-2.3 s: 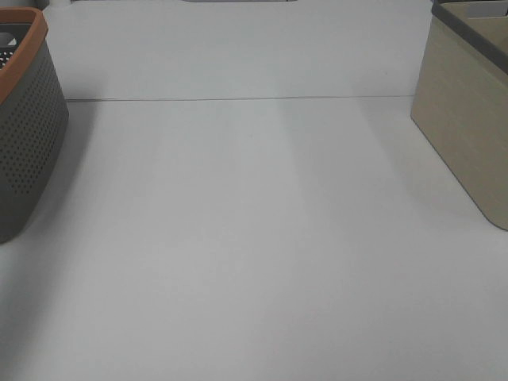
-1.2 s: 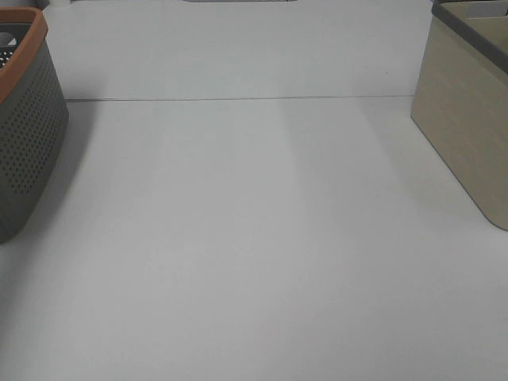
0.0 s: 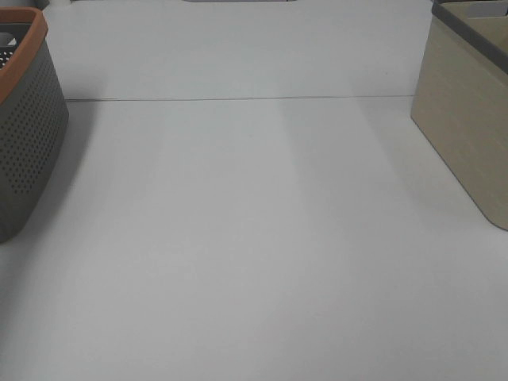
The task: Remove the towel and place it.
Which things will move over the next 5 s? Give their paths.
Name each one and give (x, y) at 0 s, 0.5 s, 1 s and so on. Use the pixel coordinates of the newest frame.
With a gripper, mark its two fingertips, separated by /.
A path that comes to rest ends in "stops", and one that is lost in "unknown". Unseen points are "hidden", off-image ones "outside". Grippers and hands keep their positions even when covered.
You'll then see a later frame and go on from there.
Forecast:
dark gray towel: hidden hidden hidden (5, 30) (53, 35) (143, 43) (192, 77) (210, 98) (225, 74) (229, 76) (226, 83)
right gripper: outside outside outside outside outside outside outside outside (422, 85)/(474, 61) (315, 91)/(356, 54) (246, 126)/(274, 89)

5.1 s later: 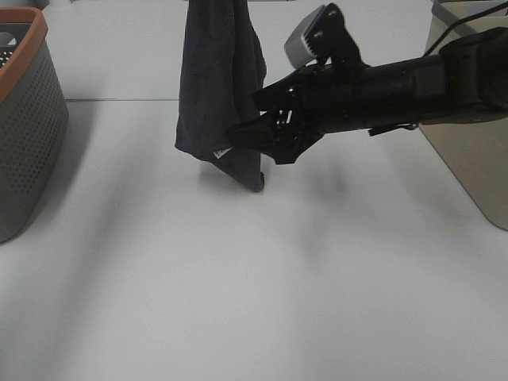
dark gray towel: (221, 86) (225, 84) (227, 82) (227, 81) (233, 77) (243, 71) (234, 64) (245, 56) (263, 53) (264, 90) (259, 142)
left gripper: outside outside outside outside outside outside outside outside (168, 3)/(168, 1) (161, 66)/(161, 61) (152, 157)/(151, 149)
right gripper: (227, 136)/(253, 99) (212, 139)/(236, 113) (212, 134)/(228, 119) (229, 121)/(232, 116) (304, 94)/(307, 90) (349, 30)/(352, 26) (344, 2)/(347, 0) outside (363, 19)/(366, 14) (358, 84)/(361, 78) (355, 177)/(357, 170)

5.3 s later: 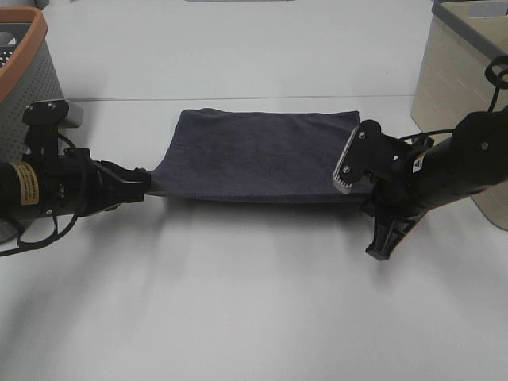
dark gray towel: (259, 157) (259, 177) (262, 194) stops
left gripper: (150, 183)/(148, 176) (150, 207)/(145, 200) (171, 215)/(137, 196) (144, 123)/(118, 104) (94, 5)/(86, 0) outside outside outside outside outside outside
right gripper: (360, 206)/(363, 198) (357, 232)/(361, 223) (361, 229)/(384, 216) (365, 126)/(393, 119) (372, 54)/(389, 51) outside outside outside outside outside outside

